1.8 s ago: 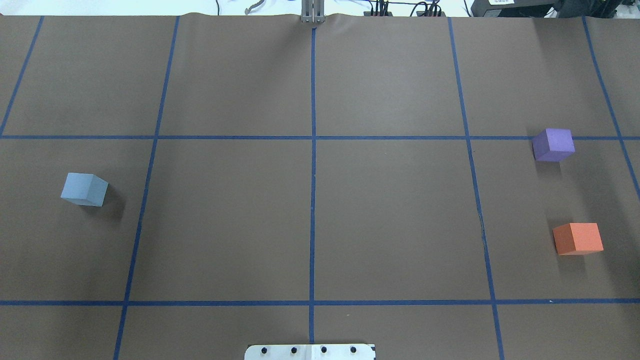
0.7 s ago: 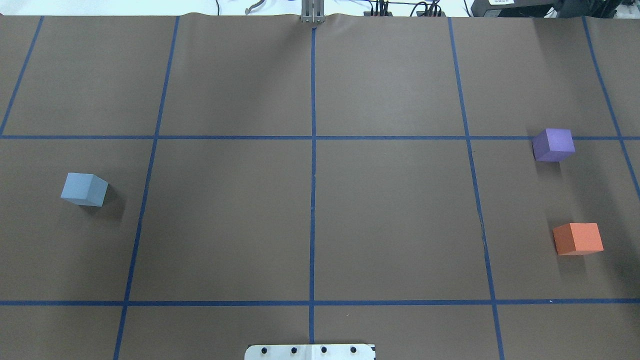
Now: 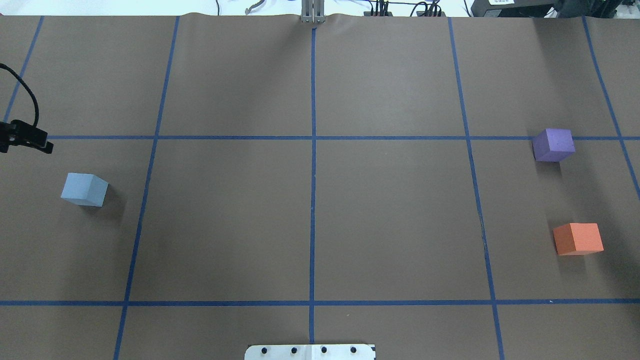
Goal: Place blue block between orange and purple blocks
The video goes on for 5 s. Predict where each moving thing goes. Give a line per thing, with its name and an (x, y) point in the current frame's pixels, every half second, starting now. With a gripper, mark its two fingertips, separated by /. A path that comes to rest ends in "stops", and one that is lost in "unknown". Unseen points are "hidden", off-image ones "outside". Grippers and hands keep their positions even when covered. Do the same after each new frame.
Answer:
light blue block: (85, 189) (85, 189) (85, 189) (85, 189) (114, 172) (160, 151) (249, 148) (297, 167) (307, 176) (312, 182) (312, 182)
robot's left gripper: (9, 148)/(49, 149) (58, 176)/(95, 174) (62, 188)/(100, 187) (72, 202)/(104, 202) (81, 200)/(103, 200) (145, 163)/(170, 162) (242, 160)/(265, 160) (293, 182)/(314, 181) (301, 190)/(322, 190) (299, 188)/(336, 187) (262, 132)/(303, 124)
robot's right gripper: outside outside outside outside outside outside outside outside outside outside (594, 93)/(634, 93)

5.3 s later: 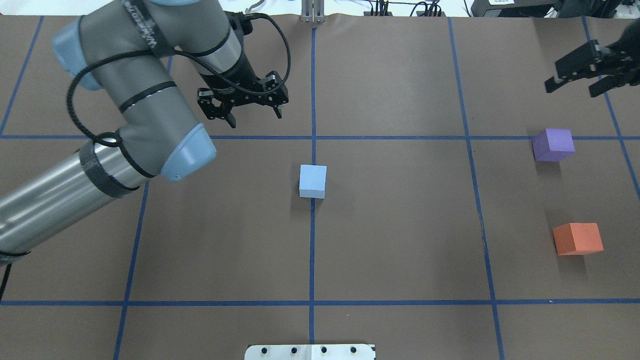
light blue block: (312, 182) (312, 182) (312, 182) (312, 182) (312, 182) (312, 182) (314, 178) (410, 141) (527, 123) (591, 138) (582, 162)
robot's left gripper: (208, 117)/(249, 109) (105, 115)/(146, 112) (26, 119)/(68, 120) (3, 113)/(46, 115) (1, 112)/(44, 114) (0, 112)/(44, 114) (0, 112)/(43, 115) outside/(16, 117) outside stops
robot's right gripper: (511, 85)/(555, 91) (348, 133)/(398, 136) (293, 172)/(336, 171) (291, 181)/(330, 178) (295, 185)/(331, 182) (296, 186)/(326, 185) (299, 178)/(324, 177) (381, 145)/(410, 141) (529, 122)/(556, 116) (581, 146)/(605, 139) (577, 166)/(600, 161)

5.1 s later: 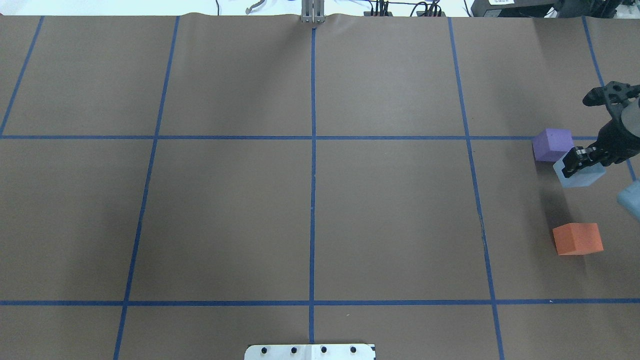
light blue block: (579, 169) (570, 179) (569, 185) (567, 188) stops
robot's right gripper: (569, 172)/(591, 169) (554, 187)/(577, 184) (553, 192)/(576, 190) (554, 194)/(577, 192) (548, 193)/(580, 190) (548, 181)/(586, 177) (619, 135)/outside outside outside stops

